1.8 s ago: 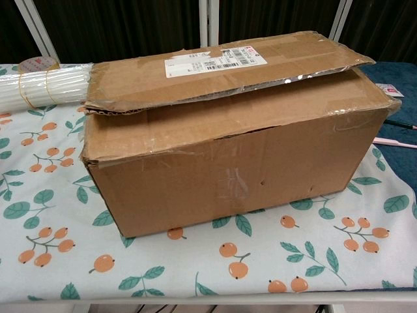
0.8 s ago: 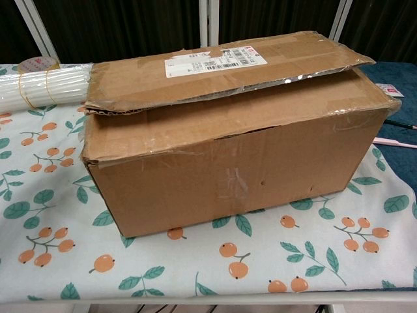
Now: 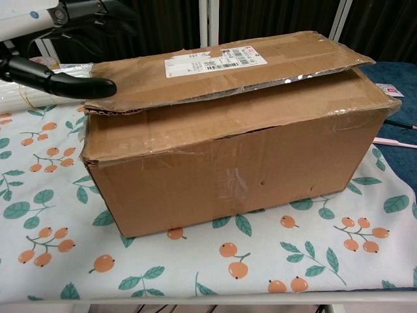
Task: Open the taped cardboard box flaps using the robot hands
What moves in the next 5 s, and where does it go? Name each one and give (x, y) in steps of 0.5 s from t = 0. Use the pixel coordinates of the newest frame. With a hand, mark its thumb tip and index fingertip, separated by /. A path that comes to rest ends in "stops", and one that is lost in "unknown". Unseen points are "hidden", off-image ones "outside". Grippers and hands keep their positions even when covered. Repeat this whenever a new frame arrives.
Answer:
brown cardboard box: (233, 129) (233, 129) (230, 126) (228, 117) (227, 113) (228, 117) (229, 125) stops
left robot hand: (115, 87)/(138, 18) (142, 110)/(160, 23) (141, 105)/(167, 17) (128, 61)/(153, 3) outside outside outside outside outside outside outside
right robot hand: outside outside outside outside outside outside outside outside (238, 4)/(188, 18) (209, 29)/(167, 44) (207, 34)/(166, 47)

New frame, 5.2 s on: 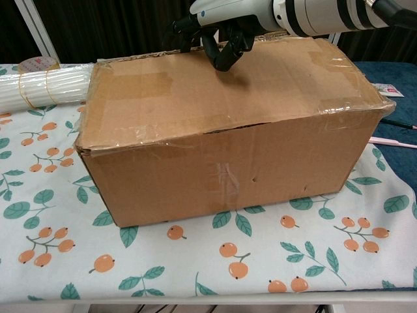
brown cardboard box: (229, 125) (233, 123) (238, 111) (237, 110) (239, 132) (245, 164) (246, 158) (246, 155) (252, 153) (262, 148) (265, 146)
right robot hand: (207, 36)/(166, 48) (208, 9)/(166, 14) outside outside outside outside (251, 49)/(207, 74) (257, 56)/(223, 85) (280, 48)/(262, 80) (326, 6)/(304, 14) outside

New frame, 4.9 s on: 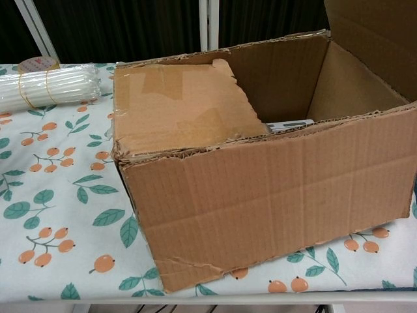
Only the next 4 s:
brown cardboard box: (265, 146) (264, 148) (264, 149) (264, 149) (264, 149) (252, 148) (246, 150) (240, 153) (244, 153)
right robot hand: outside outside outside (327, 72)/(278, 10) (254, 112)/(193, 41) (228, 52)/(181, 13) outside outside outside

